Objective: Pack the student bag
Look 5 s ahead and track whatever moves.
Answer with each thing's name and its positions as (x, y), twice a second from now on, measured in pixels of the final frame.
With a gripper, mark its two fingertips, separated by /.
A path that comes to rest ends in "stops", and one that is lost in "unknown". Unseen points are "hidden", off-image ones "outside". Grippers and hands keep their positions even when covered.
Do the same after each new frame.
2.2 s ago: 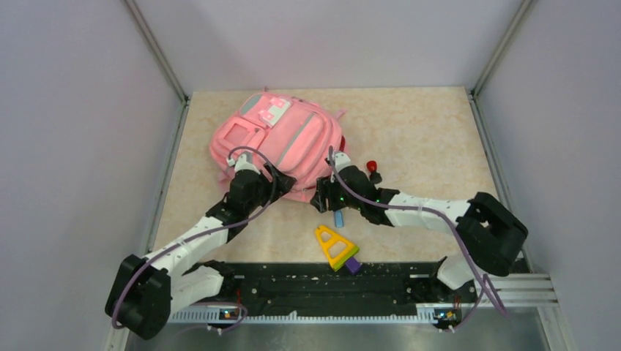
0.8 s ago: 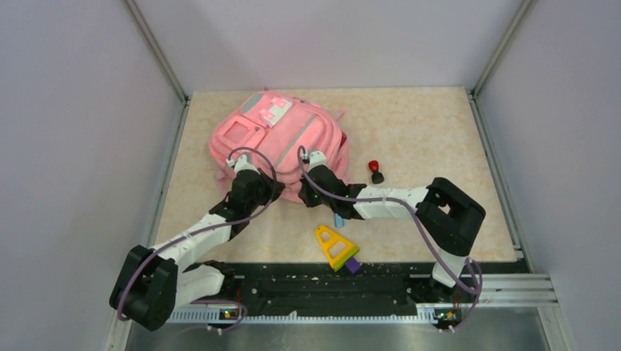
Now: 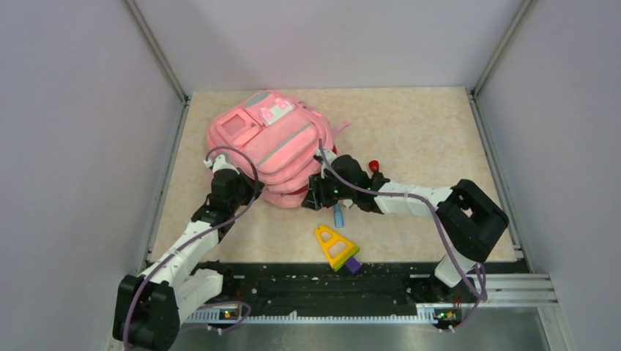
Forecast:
pink backpack: (272, 146) (272, 146) (272, 146) (272, 146) (271, 146) (265, 150) (263, 154) stops
robot's left gripper: (262, 184)/(262, 184) (261, 184)/(261, 184) (261, 184)/(261, 184) (261, 184)/(261, 184) (255, 184)/(255, 184) (240, 186)/(240, 186) (214, 185)/(221, 180) (263, 168)/(281, 172) (302, 191)/(313, 200) (300, 196)/(309, 203) (299, 201)/(299, 201)
robot's right gripper: (302, 204)/(310, 200) (289, 213)/(298, 207) (275, 202)/(284, 198) (282, 196)/(282, 196) (286, 195)/(286, 195) (309, 192)/(310, 192) (323, 176)/(323, 176) stops

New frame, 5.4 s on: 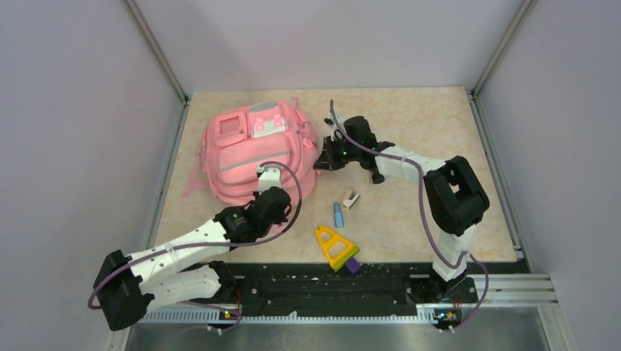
pink backpack: (259, 158) (253, 163) (249, 171) (248, 175) stops
robot's left gripper: (280, 206)/(280, 206) (259, 214)/(259, 214) (250, 218)/(267, 216) (245, 185)/(267, 180) (205, 176)/(226, 163) (207, 185)/(224, 174) (204, 187)/(222, 174) (198, 199)/(216, 184) (206, 192)/(212, 187) stops
robot's right gripper: (316, 166)/(316, 166) (311, 161)/(311, 161) (314, 158)/(320, 155) (323, 144)/(332, 136) (290, 151)/(295, 140) (281, 166)/(287, 154) (285, 175)/(286, 160) (283, 175)/(281, 157) (280, 179)/(278, 164) (279, 187)/(277, 172) (300, 222)/(298, 209)

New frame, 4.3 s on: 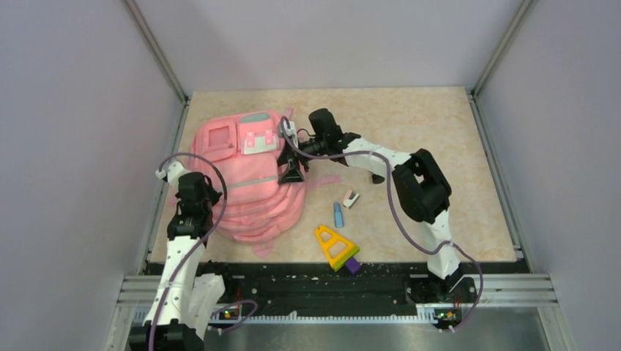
pink backpack: (248, 175) (248, 175) (248, 175) (248, 175) (252, 175) (258, 174) (268, 167) (276, 158) stops
robot's left gripper: (209, 190)/(210, 190) (209, 190)/(210, 190) (210, 191)/(211, 190) (210, 191)/(211, 190) (212, 192)/(213, 191) (221, 192)/(222, 191) (242, 185)/(243, 185) (253, 183)/(265, 175) (248, 178)/(259, 173) (258, 173)/(258, 173) (257, 174)/(257, 174)
robot's right gripper: (277, 184)/(274, 169) (298, 217)/(295, 205) (284, 202)/(288, 189) (279, 195)/(282, 190) (280, 195)/(280, 195) (269, 206)/(269, 206) (279, 191)/(279, 191) (297, 179)/(297, 179) (301, 177)/(301, 177) (298, 186)/(298, 186) (269, 196)/(269, 196)

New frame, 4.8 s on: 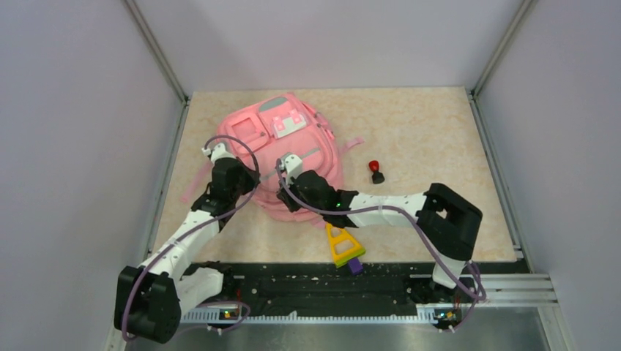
robot's left gripper: (258, 174)/(258, 174) (250, 178)/(261, 172) (253, 195)/(270, 191) (262, 199)/(271, 198) (262, 198)/(262, 198) (248, 191)/(248, 191) (244, 188)/(244, 188) (237, 179)/(241, 178) (249, 163)/(269, 166) (267, 172)/(285, 180) (261, 168)/(279, 176)
robot's right gripper: (277, 195)/(277, 195) (262, 206)/(268, 199) (292, 188)/(305, 177) (309, 182)/(322, 174) (310, 182)/(322, 174) (314, 186)/(329, 179) (318, 180)/(318, 180) (319, 175)/(319, 175) stops

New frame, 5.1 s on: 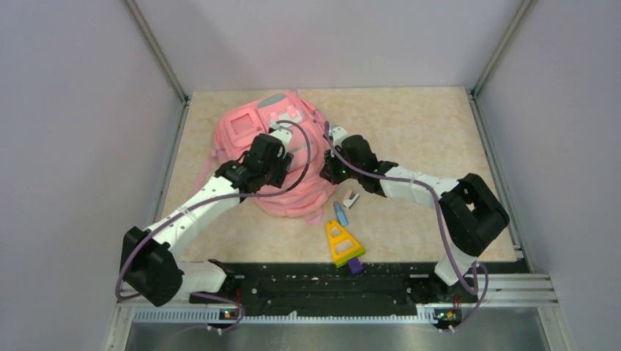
robot's left gripper: (259, 167)/(278, 174) (257, 165)/(275, 172) (260, 166)/(277, 174) (271, 168)/(271, 168) (265, 149)/(265, 149) (270, 153)/(270, 153) stops
robot's right gripper: (322, 173)/(322, 173) (320, 174)/(320, 174) (318, 174)/(318, 174) (318, 174)/(318, 174) (320, 168)/(320, 168) (338, 167)/(358, 159) (348, 203)/(368, 201) (336, 198)/(354, 196) (346, 195)/(355, 194) (327, 162)/(335, 159) (295, 156)/(302, 153)

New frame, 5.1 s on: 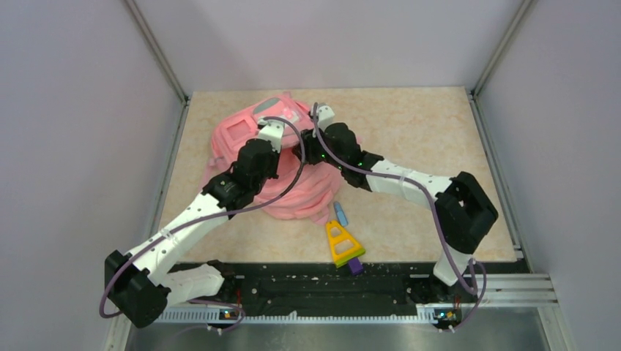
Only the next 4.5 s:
red and black stamp: hidden (375, 172) hidden (375, 172) hidden hidden (359, 168) (319, 162) (306, 151) hidden
robot's right gripper: (293, 149)/(301, 146) (281, 148)/(300, 139) (307, 159)/(329, 147) (363, 164)/(386, 159) (369, 177)/(383, 174) (372, 178)/(381, 175) (363, 166)/(372, 163) (314, 174)/(322, 170) (296, 156)/(304, 153) (289, 151)/(303, 145)

